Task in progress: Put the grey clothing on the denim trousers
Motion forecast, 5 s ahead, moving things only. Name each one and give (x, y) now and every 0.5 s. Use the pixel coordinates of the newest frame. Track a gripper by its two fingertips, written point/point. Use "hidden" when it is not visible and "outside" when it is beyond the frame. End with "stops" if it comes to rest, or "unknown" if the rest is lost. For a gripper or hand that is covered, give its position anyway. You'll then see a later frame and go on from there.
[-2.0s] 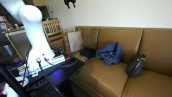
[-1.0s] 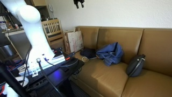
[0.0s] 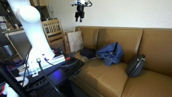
gripper: (81, 22)/(77, 22) (79, 29)/(75, 29) (80, 23)/(75, 24) (80, 23)/(76, 24) (80, 23)/(76, 24) (80, 23)/(75, 24) (80, 25)/(76, 27) (80, 26)/(76, 27) (80, 26)/(76, 27) (80, 26)/(76, 27) (81, 32)/(77, 33)

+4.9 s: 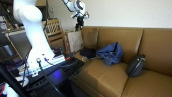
dark grey clothing: (88, 53) (88, 53) (88, 53) (88, 53) (88, 53) (88, 53) (88, 53) (88, 53) (90, 51) (91, 48) (93, 45)
gripper: (81, 30)/(77, 32) (81, 35)/(78, 35) (81, 38)/(79, 37) (82, 46)/(81, 45) (83, 47)/(82, 45) (84, 50)/(83, 48) (85, 53)/(84, 51) (85, 54)/(84, 52) (85, 53)/(85, 53) (87, 49)/(87, 48) (92, 40)/(92, 39)

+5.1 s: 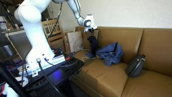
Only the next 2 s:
dark grey clothing: (93, 44) (101, 36) (105, 36) (106, 40) (104, 44)
gripper: (93, 38)/(93, 38) (101, 28)/(101, 28) (107, 24)/(107, 23) (103, 44)/(103, 43) (100, 45)/(103, 43)

